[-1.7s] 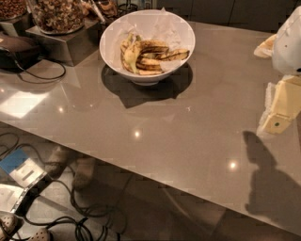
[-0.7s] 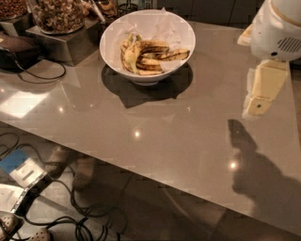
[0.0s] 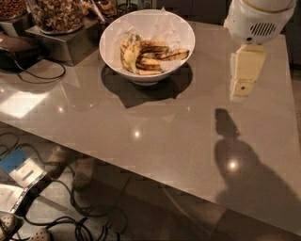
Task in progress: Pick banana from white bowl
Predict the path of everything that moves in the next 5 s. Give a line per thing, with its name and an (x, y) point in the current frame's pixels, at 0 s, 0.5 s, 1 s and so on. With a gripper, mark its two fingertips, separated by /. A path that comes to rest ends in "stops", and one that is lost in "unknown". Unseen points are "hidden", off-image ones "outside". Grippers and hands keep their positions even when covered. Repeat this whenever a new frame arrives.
robot gripper: (237, 99)/(225, 26) (231, 88)/(221, 14) (220, 68)/(213, 0) (209, 57)/(202, 0) (202, 50)/(193, 0) (195, 44)/(183, 0) (187, 39)/(172, 0) (181, 35)/(164, 0) (172, 33)/(151, 0) (166, 37)/(143, 0) (162, 39)/(138, 0)

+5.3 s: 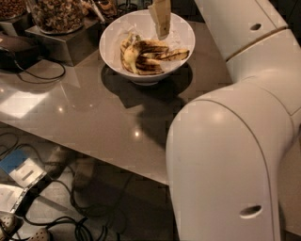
robot gripper: (161, 39)/(136, 0) (158, 45)/(130, 0) (155, 49)/(127, 4) (152, 51)/(125, 10) (151, 54)/(125, 16) (150, 57)/(125, 22) (150, 59)/(127, 28) (152, 61)/(129, 32) (153, 62)/(132, 37) (153, 61)/(134, 41) (147, 52)/(139, 42)

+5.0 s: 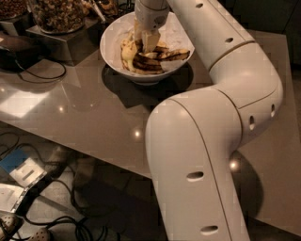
robot gripper: (147, 52)/(139, 42) (145, 52)/(137, 42) (143, 51)/(135, 40) (145, 52)/(136, 40) (147, 53)/(138, 41) (149, 54)/(140, 43) (152, 56)/(142, 44) (151, 53)/(142, 40) (150, 50)/(141, 36) (149, 49)/(140, 34) (147, 51)/(138, 35)

